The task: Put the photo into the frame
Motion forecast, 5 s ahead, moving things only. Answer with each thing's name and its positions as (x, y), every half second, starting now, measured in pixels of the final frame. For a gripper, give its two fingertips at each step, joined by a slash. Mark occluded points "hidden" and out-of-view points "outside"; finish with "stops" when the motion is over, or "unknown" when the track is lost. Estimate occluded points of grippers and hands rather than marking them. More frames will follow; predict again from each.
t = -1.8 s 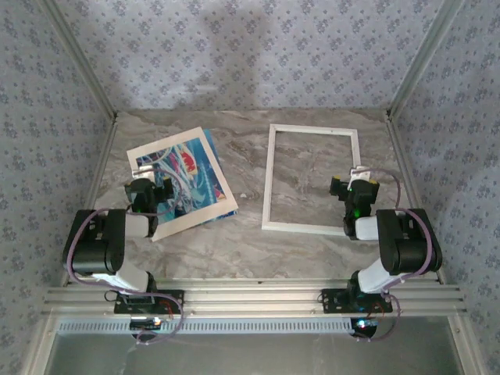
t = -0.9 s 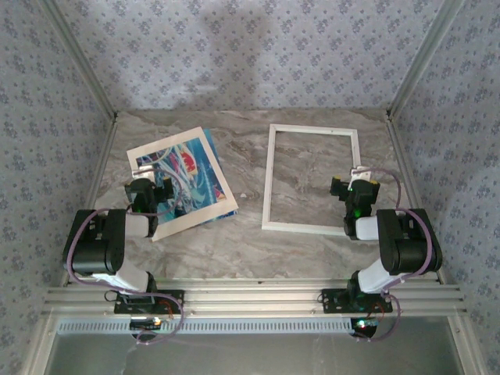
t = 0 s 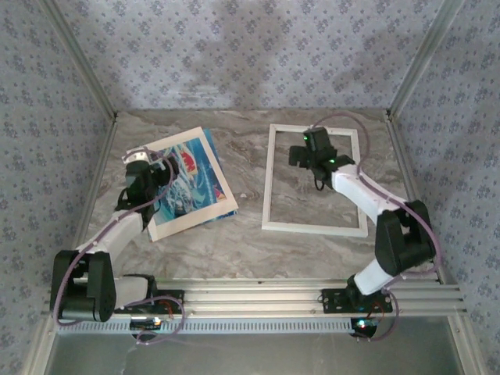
robot's left gripper: (144, 169)/(169, 159) (153, 185)/(175, 172) (153, 190)/(175, 177) (153, 193)/(175, 180) (157, 198)/(178, 184) (177, 202)/(198, 190) (185, 202)/(205, 191) stops
robot's right gripper: (297, 153)/(323, 155) (261, 176)/(278, 176) (260, 182)/(273, 182) (264, 184)/(271, 183) (261, 186)/(272, 184) (244, 170)/(262, 167) (232, 181)/(247, 180) (233, 185)/(248, 185) (232, 184)/(246, 185) (229, 179)/(241, 180) (228, 179)/(237, 181)

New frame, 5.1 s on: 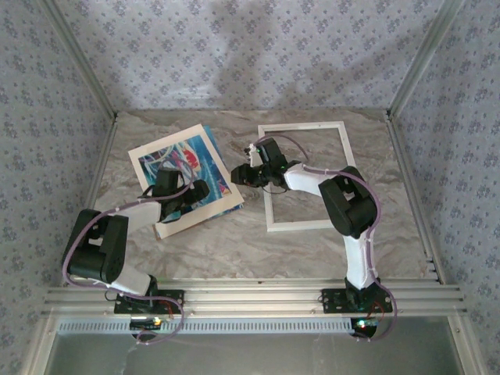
clear plastic sheet: (187, 175) (212, 171) (237, 168) (262, 164) (282, 167) (290, 168) (293, 167) (297, 166) (300, 165) stops
robot's left gripper: (184, 200)/(204, 189) (182, 197)/(204, 187) (188, 175)/(210, 166) (202, 180)/(224, 172) (208, 179)/(230, 172) (211, 180)/(233, 173) (212, 181)/(234, 173) (215, 179)/(237, 172) stops
robot's right gripper: (231, 179)/(237, 180) (237, 177)/(238, 177) (263, 162)/(264, 162) (307, 175)/(307, 175) (322, 183)/(322, 183) (332, 182)/(332, 182) (335, 179)/(335, 180) (340, 178)/(340, 178) (337, 177)/(337, 177) (341, 175)/(341, 175) (343, 175)/(343, 175)

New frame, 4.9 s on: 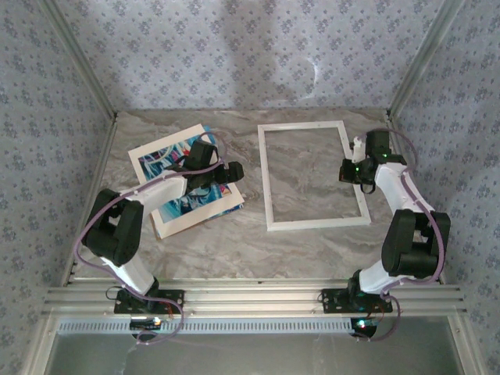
white picture frame: (309, 174) (309, 174) (309, 174) (309, 174) (309, 174) (309, 174) (309, 174) (309, 174) (303, 174) stops
clear plastic sheet: (302, 165) (304, 165) (305, 166) (305, 167) (304, 169) (307, 172) (309, 174) (309, 174) (303, 174) stops
robot's left gripper: (218, 179)/(240, 173) (218, 180)/(240, 173) (219, 180)/(240, 174) (219, 181)/(241, 175) (220, 179)/(242, 173) (220, 179)/(242, 173) (220, 179)/(242, 173) (210, 183)/(233, 177) (198, 186)/(220, 178) (186, 190)/(207, 179) (175, 201)/(194, 186)
robot's right gripper: (342, 175)/(342, 175) (343, 175)/(343, 175) (346, 174)/(346, 174) (343, 175)/(343, 175) (339, 174)/(347, 175) (342, 175)/(363, 177) (353, 172)/(375, 178) (349, 176)/(364, 184) (336, 179)/(350, 186) (314, 167)/(331, 171) (242, 172)/(254, 172)

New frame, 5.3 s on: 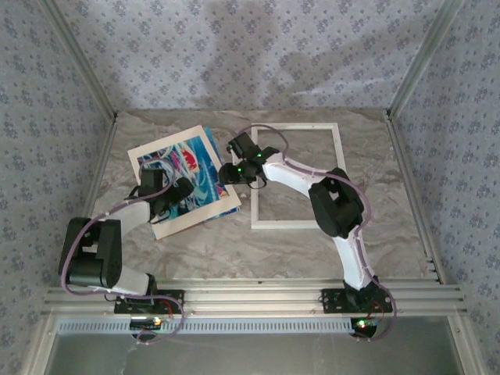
cream mat border: (181, 179) (181, 179) (181, 179) (181, 179) (181, 178) (181, 176) (180, 174) (180, 173) (184, 169) (234, 161) (270, 166)
robot's left gripper: (170, 203)/(189, 187) (174, 197)/(193, 183) (179, 214)/(198, 200) (180, 215)/(198, 200) (179, 214)/(198, 200) (179, 214)/(198, 200) (180, 213)/(198, 199) (180, 212)/(198, 198) (179, 198)/(198, 183) (185, 188)/(204, 175) (191, 193)/(210, 180)
robot's right gripper: (223, 179)/(235, 179) (224, 188)/(235, 187) (224, 190)/(235, 188) (222, 191)/(236, 190) (223, 189)/(235, 189) (219, 186)/(230, 187) (215, 180)/(228, 184) (220, 181)/(227, 184) (235, 177)/(235, 177) (282, 178)/(282, 178) (315, 190)/(315, 190)

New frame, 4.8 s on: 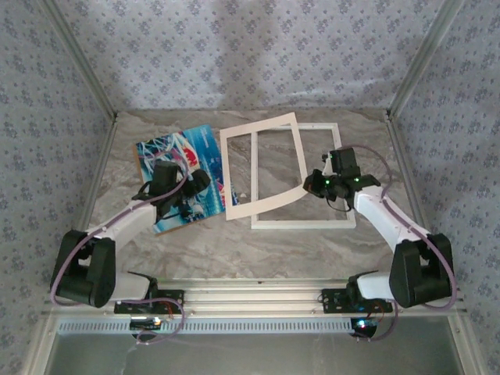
cream mat border: (262, 164) (281, 168) (289, 169) (294, 169) (297, 167) (300, 166) (300, 168) (300, 171) stops
robot's right gripper: (305, 186)/(305, 186) (324, 194)/(325, 194) (336, 196)/(336, 196) (336, 194)/(336, 194) (336, 182)/(336, 182) (341, 188)/(341, 188) (345, 189)/(345, 189) (340, 191)/(340, 191) (332, 189)/(352, 195) (338, 191)/(366, 199) (298, 182)/(324, 187)

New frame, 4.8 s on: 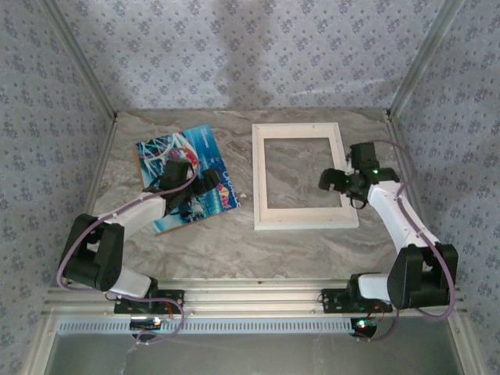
colorful blue photo: (185, 176) (185, 176) (185, 176) (185, 175) (186, 173) (183, 170) (182, 170) (183, 170) (211, 170) (247, 170) (285, 158)
robot's left gripper: (195, 191)/(215, 179) (181, 193)/(202, 180) (167, 202)/(187, 187) (170, 206)/(190, 192) (174, 204)/(193, 190) (174, 204)/(193, 190) (174, 204)/(193, 190) (173, 204)/(192, 190) (160, 186)/(180, 172) (178, 192)/(198, 179) (193, 190)/(214, 180)
robot's right gripper: (325, 184)/(352, 192) (252, 181)/(277, 181) (220, 191)/(238, 188) (221, 197)/(238, 195) (220, 195)/(236, 195) (210, 187)/(225, 188) (210, 176)/(224, 178) (222, 177)/(223, 177) (249, 164)/(249, 164) (291, 173)/(291, 173) (325, 173)/(325, 173)

